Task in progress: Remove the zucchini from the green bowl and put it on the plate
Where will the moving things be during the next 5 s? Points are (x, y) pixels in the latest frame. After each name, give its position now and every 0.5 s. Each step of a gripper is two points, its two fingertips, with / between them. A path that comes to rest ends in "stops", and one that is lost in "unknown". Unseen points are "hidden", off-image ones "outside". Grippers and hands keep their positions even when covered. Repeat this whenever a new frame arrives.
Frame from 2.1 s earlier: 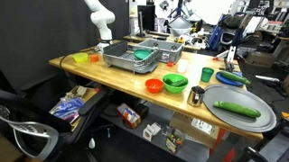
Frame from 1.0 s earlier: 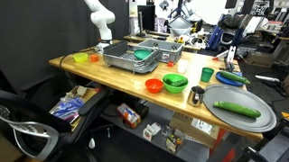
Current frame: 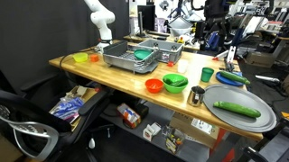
gripper: (219, 46)/(203, 50) (218, 49)/(202, 54) (199, 61)/(191, 69) (189, 67)/(183, 76) (188, 66)/(183, 75) (185, 68)/(180, 77) (180, 73)/(177, 82) (179, 75)/(178, 84) (179, 78)/(178, 87) (179, 82)/(179, 88) (176, 79)/(176, 82)

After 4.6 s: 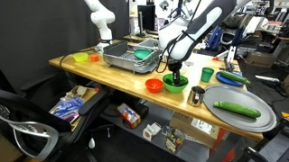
dark green zucchini: (178, 83) (176, 80) (174, 77) (181, 72) (201, 73) (220, 82) (224, 85) (227, 89) (228, 91) (226, 92) (222, 96)
gripper: (178, 82)/(178, 87) (176, 78)/(176, 81) (176, 76)/(176, 79) (181, 71)/(181, 74) (203, 69)/(202, 72) (228, 87)/(225, 89) (233, 97)/(228, 98) (233, 93)/(228, 93) (230, 90)/(224, 90) (228, 93)/(223, 93) (230, 92)/(218, 94)

